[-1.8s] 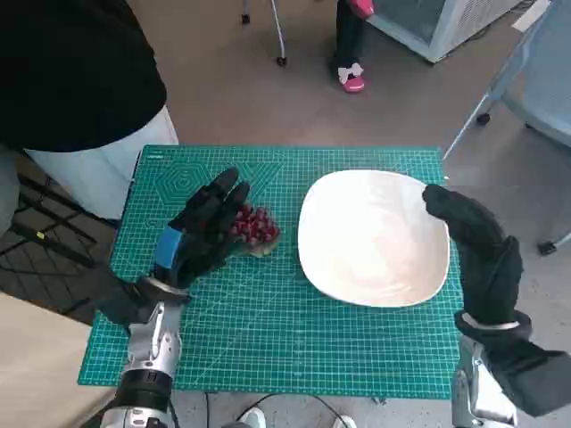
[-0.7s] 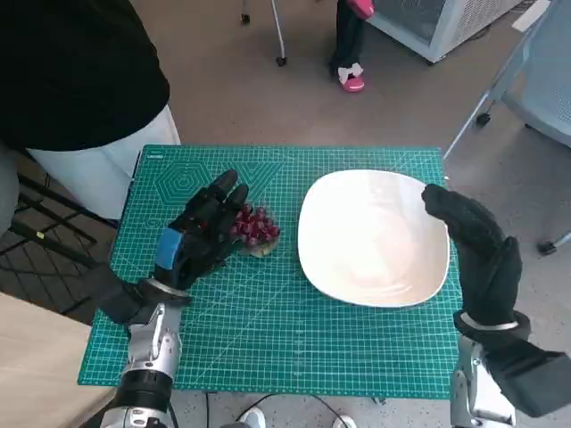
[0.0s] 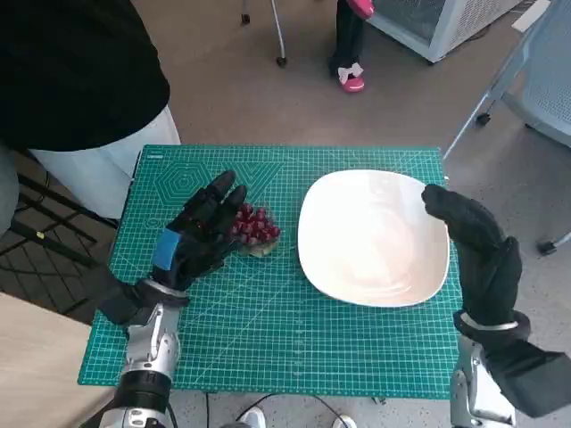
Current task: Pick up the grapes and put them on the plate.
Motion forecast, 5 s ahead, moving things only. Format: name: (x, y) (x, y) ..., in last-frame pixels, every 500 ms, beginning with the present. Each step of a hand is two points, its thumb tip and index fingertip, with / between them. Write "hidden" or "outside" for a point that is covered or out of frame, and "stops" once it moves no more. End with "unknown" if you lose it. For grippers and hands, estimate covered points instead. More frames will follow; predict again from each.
left black-gloved robot hand: (241, 244)/(244, 188) (250, 249)/(234, 174) (227, 256)/(244, 185) (233, 254)/(253, 189) (238, 253)/(261, 192) (243, 250)/(262, 187) (241, 248)/(259, 188) (242, 247)/(260, 190) (244, 243)/(264, 199) (244, 240)/(264, 207) (244, 240)/(264, 209)

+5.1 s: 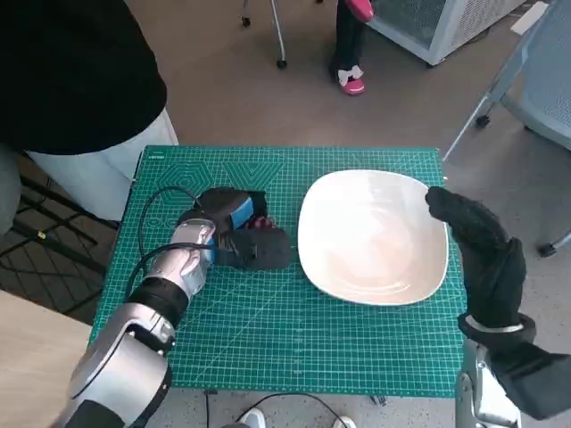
bunch of red grapes: (241, 230) (241, 230) (240, 230) (238, 223) (235, 206) (236, 201) (238, 195) (289, 197) (352, 201) (366, 221) (380, 240)
left black-gloved robot hand: (244, 240)/(264, 210) (244, 240)/(264, 211) (243, 239)/(263, 211) (239, 233)/(262, 205) (232, 218)/(263, 188) (233, 216)/(267, 184) (234, 214)/(271, 180) (278, 216)/(324, 182) (332, 218)/(390, 185) (350, 221)/(400, 194) (368, 224)/(410, 202)
right black-gloved robot hand: (515, 241)/(431, 193) (515, 242)/(431, 194) (516, 243)/(432, 195) (516, 243)/(433, 194) (515, 243)/(432, 193) (514, 243)/(431, 193) (513, 243)/(430, 193) (524, 251)/(441, 198) (539, 262)/(454, 204) (543, 266)/(461, 206) (548, 270)/(467, 208)

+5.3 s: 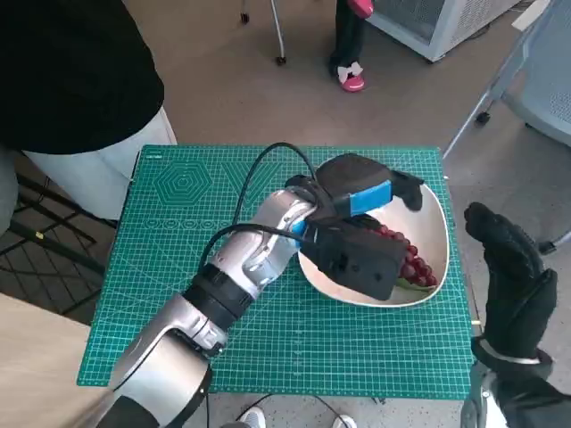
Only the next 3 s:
left black-gloved robot hand: (378, 226)/(417, 207) (364, 221)/(411, 176) (320, 198)/(347, 132) (277, 173)/(281, 112) (254, 198)/(268, 129) (231, 224)/(254, 145) (212, 244)/(244, 159)
right black-gloved robot hand: (551, 273)/(471, 209) (536, 267)/(459, 205) (531, 262)/(457, 204) (523, 251)/(448, 192) (516, 248)/(439, 192) (509, 245)/(431, 193) (503, 243)/(424, 193)

